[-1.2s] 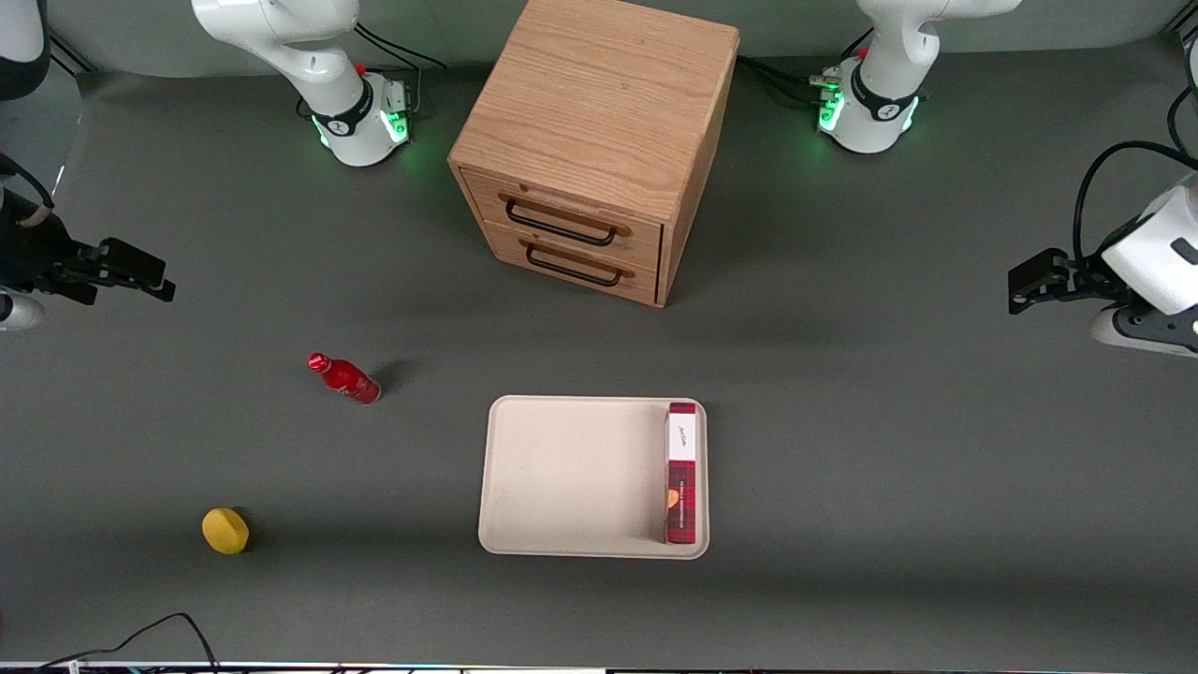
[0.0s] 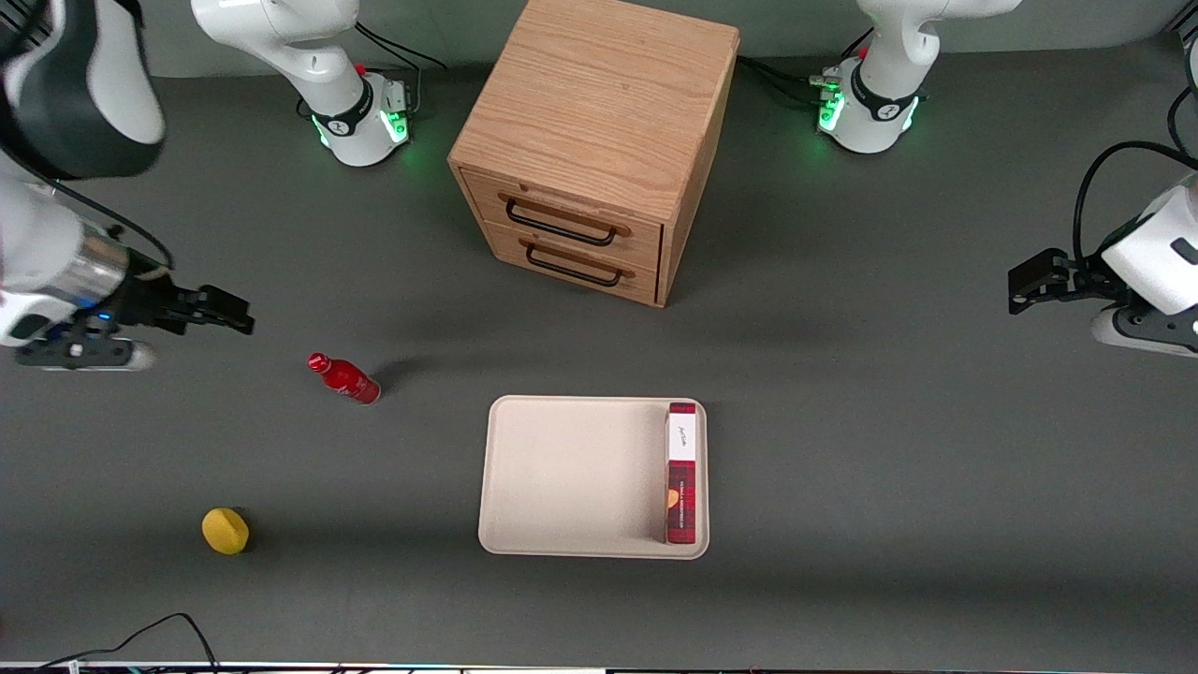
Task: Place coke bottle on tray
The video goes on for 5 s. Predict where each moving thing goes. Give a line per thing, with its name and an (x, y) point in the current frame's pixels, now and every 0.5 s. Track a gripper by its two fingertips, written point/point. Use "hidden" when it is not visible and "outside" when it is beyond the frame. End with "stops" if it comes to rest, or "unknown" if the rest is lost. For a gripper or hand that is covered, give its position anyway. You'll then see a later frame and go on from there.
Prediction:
red coke bottle: (346, 380) (346, 380) (346, 380) (346, 380) (346, 380) (301, 365) (257, 354) (309, 396) (397, 447) (473, 490) (497, 503)
gripper: (190, 330)/(251, 329) (264, 351)/(320, 344) (286, 357)/(336, 348) (300, 365)/(338, 358) (319, 367)/(336, 364) (274, 358)/(294, 354) (194, 320)/(218, 316) (298, 401)/(321, 395) (415, 462)/(435, 454) (444, 477)/(463, 469) (467, 488)/(485, 480)

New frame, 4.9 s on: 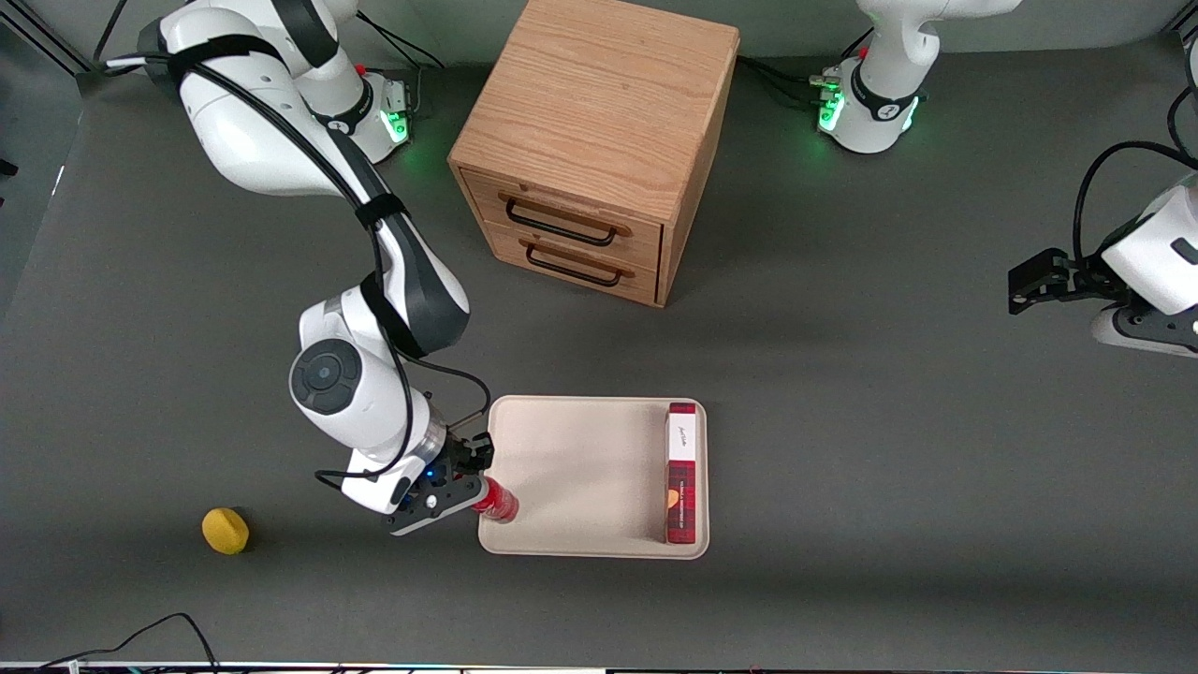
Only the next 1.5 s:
gripper: (464, 486)/(483, 478) (474, 491)/(494, 482) (451, 501)/(506, 476) (326, 447)/(389, 431)

